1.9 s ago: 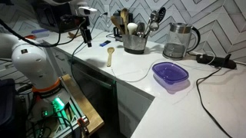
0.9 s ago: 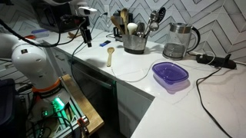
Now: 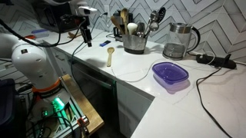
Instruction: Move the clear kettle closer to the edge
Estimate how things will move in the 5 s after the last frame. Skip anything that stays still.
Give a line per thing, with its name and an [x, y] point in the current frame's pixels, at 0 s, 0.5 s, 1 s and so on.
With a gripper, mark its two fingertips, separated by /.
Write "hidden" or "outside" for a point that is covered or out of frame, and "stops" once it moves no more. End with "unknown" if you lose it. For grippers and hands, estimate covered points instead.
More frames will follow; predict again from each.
gripper: [90, 47]/[86, 44] [100, 40]/[95, 36] [119, 34]/[114, 29] [140, 28]/[136, 20] [162, 27]/[161, 18] [168, 26]/[166, 17] [183, 18]/[178, 12] [190, 14]/[188, 12] [190, 19]/[190, 19] [191, 25]/[191, 25] [191, 30]/[191, 30]

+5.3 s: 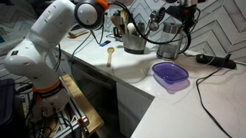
clear glass kettle: [172, 41] [168, 41] [167, 41] [166, 41] [165, 42] [159, 43] [152, 45] [147, 47] [144, 48] stops
gripper: [187, 32]/[187, 32] [182, 34]/[182, 34] [183, 30]/[183, 30] [177, 28]/[177, 28] [173, 30]/[173, 30] [168, 33]/[168, 33] [159, 36]/[159, 36] [153, 38]/[153, 38] [152, 39]/[152, 39] [159, 34]/[159, 34] [173, 21]/[172, 21]

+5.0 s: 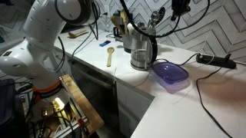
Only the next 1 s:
gripper: [173, 21]/[172, 21] outside outside

